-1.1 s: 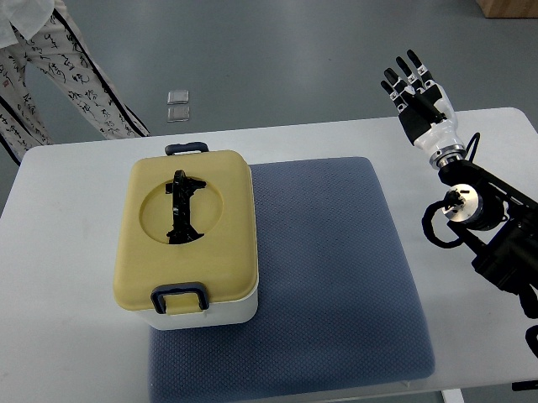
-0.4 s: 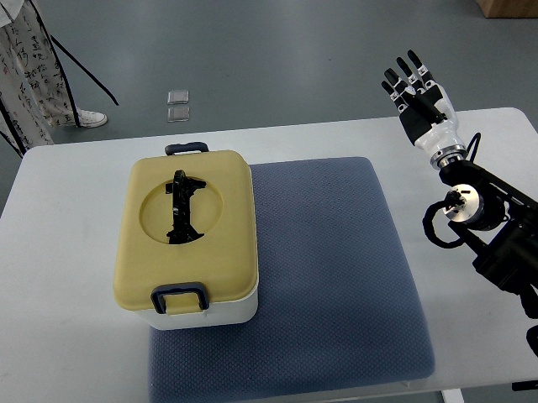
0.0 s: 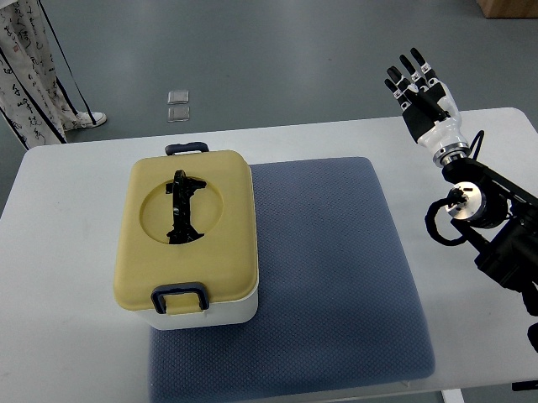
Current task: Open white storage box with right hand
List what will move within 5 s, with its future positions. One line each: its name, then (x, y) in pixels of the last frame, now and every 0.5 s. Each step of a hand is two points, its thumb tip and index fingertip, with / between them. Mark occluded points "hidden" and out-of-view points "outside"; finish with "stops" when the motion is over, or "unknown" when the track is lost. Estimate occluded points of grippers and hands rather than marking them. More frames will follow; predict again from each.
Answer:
yellow box lid with black handle: (187, 228) (187, 228) (187, 228) (187, 228) (187, 228) (187, 228) (187, 227) (187, 227) (186, 226) (184, 225) (205, 208)
white and black robot hand: (418, 93)/(414, 50) (379, 85)/(369, 34) (335, 76)/(318, 17) (288, 78)/(259, 12) (234, 170)/(155, 114) (222, 219)/(148, 200) (204, 218)/(154, 211) (194, 217)/(158, 223) (195, 216)/(162, 222) (194, 211)/(163, 218) (217, 188)/(191, 194)

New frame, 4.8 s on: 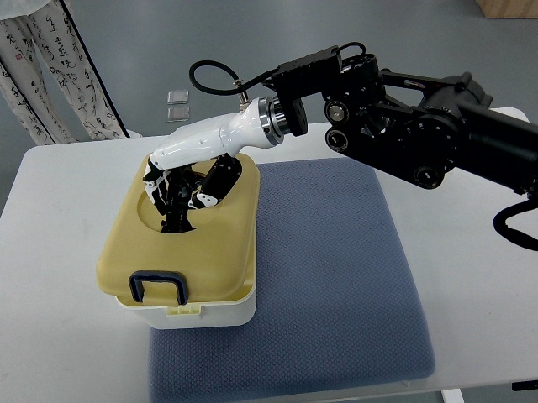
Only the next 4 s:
yellow box lid with black handle: (181, 222) (230, 192) (279, 161) (319, 141) (324, 164) (324, 187) (326, 205) (327, 211) (327, 212)
white and black robot hand: (190, 205)/(163, 212) (245, 171)/(219, 175) (299, 137)/(275, 138) (344, 115)/(321, 112) (347, 143)/(326, 138) (342, 171)/(323, 165) (339, 188)/(311, 169) (332, 185)/(299, 132) (373, 120)/(362, 65)

